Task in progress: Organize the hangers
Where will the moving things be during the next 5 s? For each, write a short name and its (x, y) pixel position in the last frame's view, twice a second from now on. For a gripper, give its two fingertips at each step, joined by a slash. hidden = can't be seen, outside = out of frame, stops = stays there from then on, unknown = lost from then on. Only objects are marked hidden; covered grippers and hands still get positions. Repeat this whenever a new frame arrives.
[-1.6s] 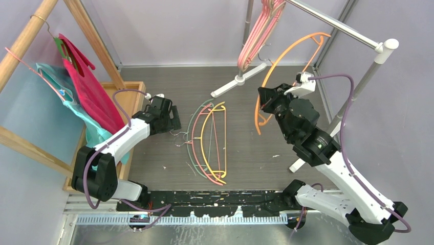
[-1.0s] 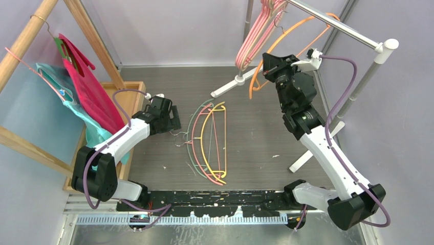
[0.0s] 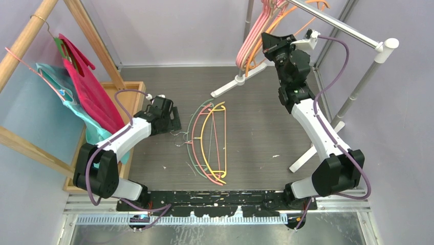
orange hanger: (279, 29) (275, 26) (271, 24) (269, 28) (267, 32) (265, 34) stops
yellow hanger: (214, 142) (214, 142) (214, 142) (214, 142) (214, 142) (214, 142) (214, 140) (232, 128) (266, 95) (284, 63) (284, 46)
robot's left gripper: (159, 132)/(177, 128) (159, 133)/(177, 129) (158, 133)/(177, 129) (158, 132)/(177, 129) (158, 133)/(177, 129) (158, 133)/(177, 129) (158, 133)/(177, 129) (158, 132)/(177, 128) (169, 119)/(188, 118) (167, 123)/(186, 122) (166, 122)/(186, 122)
robot's right gripper: (264, 34)/(265, 35) (262, 31)/(263, 31) (259, 28)/(260, 29) (264, 37)/(274, 48) (225, 106)/(241, 107) (198, 152)/(210, 146) (202, 148)/(204, 147) (215, 140)/(216, 139) (256, 108)/(257, 108) (263, 54)/(263, 54) (264, 44)/(265, 44)

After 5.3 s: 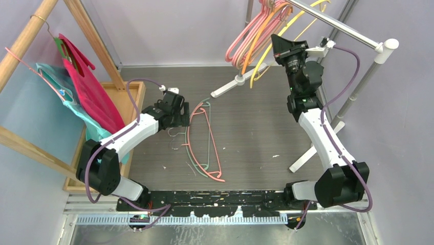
yellow hanger: (287, 39) (284, 31) (279, 29) (275, 31) (276, 42) (269, 38) (272, 40) (272, 39) (272, 39) (273, 39) (269, 39)
pink hanger: (204, 143) (204, 143) (204, 143) (204, 143) (204, 143) (204, 143) (204, 143) (204, 143) (203, 143) (202, 143) (232, 131)
robot's left gripper: (166, 122)/(185, 122) (166, 123)/(185, 123) (165, 123)/(185, 123) (165, 123)/(185, 123) (165, 124)/(184, 123) (164, 124)/(183, 124) (153, 126)/(172, 121) (149, 126)/(167, 118) (150, 129)/(168, 121) stops
robot's right gripper: (274, 36)/(274, 36) (277, 25)/(277, 25) (270, 22)/(270, 23) (266, 23)/(269, 30) (270, 45)/(280, 54) (243, 106)/(258, 107) (201, 151)/(213, 145) (186, 153)/(194, 148) (190, 158)/(196, 154) (193, 156)/(194, 156) (220, 140)/(221, 140)

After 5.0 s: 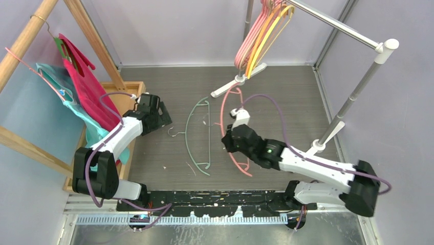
pink hanger: (235, 130) (274, 106) (274, 106) (274, 110) (278, 111) (284, 83) (289, 58) (292, 46) (292, 36) (287, 32) (283, 33)
robot's left gripper: (150, 130)/(168, 122) (154, 127)/(172, 119) (154, 126)/(172, 118) (154, 126)/(172, 118) (155, 126)/(173, 119) (156, 123)/(174, 117) stops
robot's right gripper: (224, 139)/(224, 139) (257, 109)/(257, 109) (251, 99)/(252, 99) (249, 114)/(250, 114) (265, 116)/(266, 116) (260, 90)/(261, 90) (272, 61)/(272, 62) (275, 47)/(276, 48) (275, 38)/(275, 39) (275, 33)/(275, 33) (278, 30)/(279, 30)

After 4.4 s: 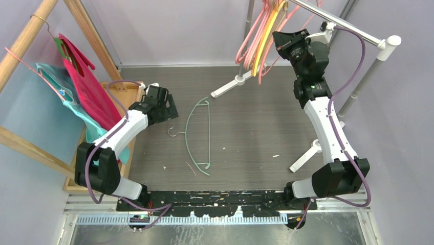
pink hanger: (288, 32) (284, 33) (280, 34) (277, 36) (283, 38) (281, 41) stops
robot's left gripper: (155, 121)/(174, 115) (155, 121)/(174, 116) (155, 122)/(174, 116) (155, 122)/(174, 116) (155, 122)/(173, 116) (155, 123)/(174, 118) (152, 120)/(170, 114) (149, 123)/(166, 115) (150, 127)/(167, 118) (151, 130)/(168, 121) (164, 128)/(178, 117)
robot's right gripper: (275, 33)/(276, 34) (278, 30)/(278, 31) (275, 28)/(275, 28) (268, 37)/(276, 46) (272, 69)/(286, 76) (269, 99)/(284, 102) (208, 145)/(222, 139) (184, 150)/(194, 144) (189, 159)/(195, 154) (195, 155)/(195, 155) (201, 146)/(201, 146)

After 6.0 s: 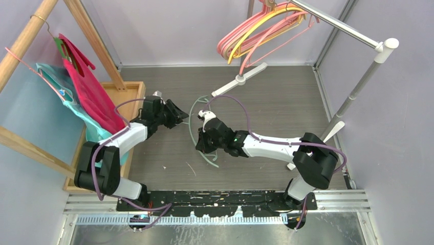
green hanger: (202, 131) (200, 130) (198, 130) (210, 127) (241, 118) (271, 109) (296, 74) (310, 42) (312, 34) (313, 39) (304, 51)
robot's left gripper: (182, 120)/(187, 115) (185, 117)/(185, 117) (185, 114)/(185, 113) (186, 114)/(187, 114) (180, 113)/(194, 104) (173, 113)/(188, 104) (174, 116)/(189, 107) (173, 117)/(189, 109) (172, 118)/(188, 110) (169, 119)/(186, 112) (166, 123)/(184, 116)
robot's right gripper: (197, 147)/(198, 147) (196, 147)/(202, 144) (186, 149)/(199, 142) (209, 149)/(211, 148) (229, 149)/(231, 148) (268, 136)/(271, 136) (292, 103)/(295, 104) (298, 80)/(301, 81) (299, 70)/(302, 71) (285, 72)/(308, 79) (272, 103)/(295, 108)

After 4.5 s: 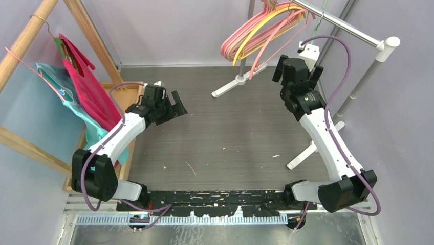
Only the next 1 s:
green hanger: (313, 39) (304, 51) (299, 54)
robot's left gripper: (169, 119)/(186, 112) (166, 123)/(184, 116) (165, 129)/(183, 124)
robot's right gripper: (285, 72)/(308, 79) (273, 102)/(296, 107) (244, 140)/(265, 136)

